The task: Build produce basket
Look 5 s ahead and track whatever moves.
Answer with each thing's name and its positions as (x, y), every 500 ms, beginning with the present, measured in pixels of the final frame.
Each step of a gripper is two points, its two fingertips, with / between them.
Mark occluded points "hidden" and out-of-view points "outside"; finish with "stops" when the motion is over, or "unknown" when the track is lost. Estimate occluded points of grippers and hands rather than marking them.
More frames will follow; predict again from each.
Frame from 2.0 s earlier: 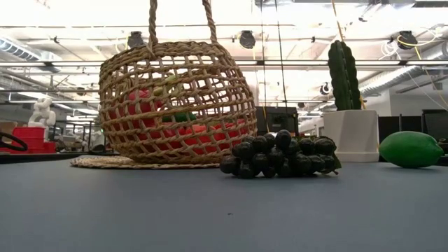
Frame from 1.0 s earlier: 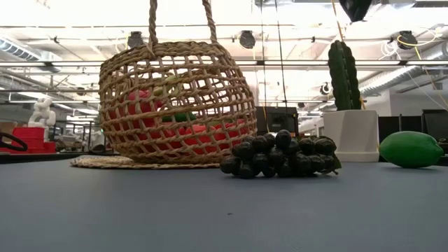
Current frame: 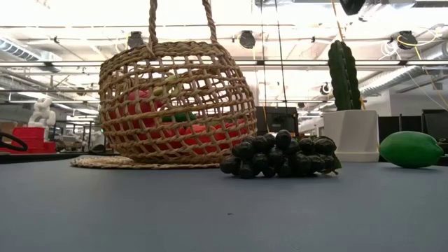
small green fruit: hidden hidden hidden hidden hidden (196, 30) (190, 71) (178, 116) stops
robot's right gripper: outside outside outside outside outside/(204, 4) (196, 36)/(202, 43) (199, 43)/(205, 51) (200, 36)/(206, 46) (233, 3)/(240, 19) (281, 1)/(289, 15) (333, 22)/(343, 32)

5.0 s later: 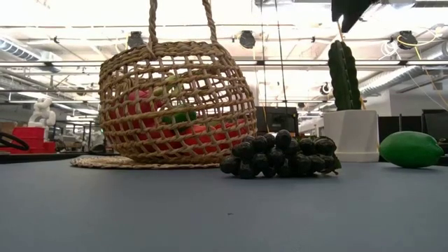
green lime: (410, 149) (410, 149) (410, 149) (412, 149) (412, 150) (410, 150) (405, 149) (375, 129) (322, 85) (321, 62) (320, 38)
robot's right gripper: (333, 22)/(343, 32) (360, 63)/(368, 65) (399, 106)/(408, 95) (399, 134)/(410, 121) (409, 152)/(420, 139) (409, 157)/(417, 146) (413, 157)/(420, 148) (371, 139)/(385, 143) (310, 79)/(320, 102) (278, 3)/(279, 37) outside/(293, 21)

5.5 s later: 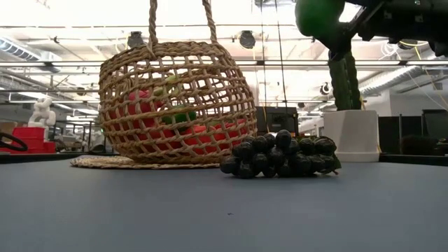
robot's right gripper: outside/(297, 22) outside/(297, 22) outside/(297, 22) (311, 0)/(298, 13) (308, 13)/(300, 2) (307, 14)/(301, 1) (308, 14)/(301, 1) (308, 14)/(301, 1) (310, 2)/(299, 11) outside/(297, 21) outside/(298, 29)

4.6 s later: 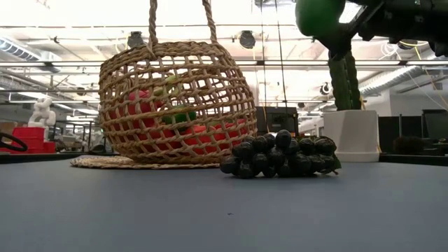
green lime: (320, 13) (320, 10) (320, 9) (320, 9) (320, 11) (319, 8) (302, 1) hidden hidden (205, 24) (206, 41)
robot's right gripper: outside/(297, 23) outside/(298, 29) outside/(298, 29) outside/(298, 29) outside/(297, 27) outside/(297, 26) outside/(284, 6) outside outside (196, 21)/(208, 39) (199, 44)/(209, 56)

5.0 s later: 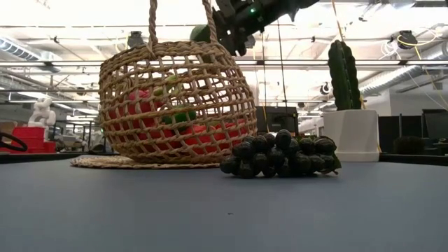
green lime: (206, 41) (206, 73) (208, 103) (208, 109) stops
robot's right gripper: (199, 44)/(209, 56) (199, 44)/(209, 58) (202, 34)/(212, 49) outside/(235, 17) outside outside/(280, 30) (332, 95)/(310, 112) (337, 131)/(319, 134) (336, 135)/(317, 138) (332, 148)/(312, 150) (319, 163)/(308, 162)

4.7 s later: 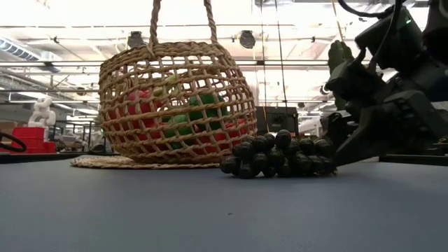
bunch of dark grapes: (281, 155) (277, 153) (286, 126) (291, 72) (302, 40) (320, 46) (336, 56) (332, 58) (335, 56) (334, 57) (326, 62)
robot's left gripper: outside outside outside outside outside outside outside (321, 8)/outside (315, 15)/(328, 8) (316, 23)/(318, 22) (317, 24)/(318, 24)
robot's right gripper: (327, 155)/(308, 155) (309, 159)/(304, 159) (295, 120)/(295, 120) (293, 69)/(293, 69) (296, 22)/(296, 22) (302, 13)/(302, 13) (316, 9)/(316, 9) (309, 19)/(309, 19) (307, 15)/(307, 15) (306, 11)/(306, 11) (307, 11)/(305, 5)

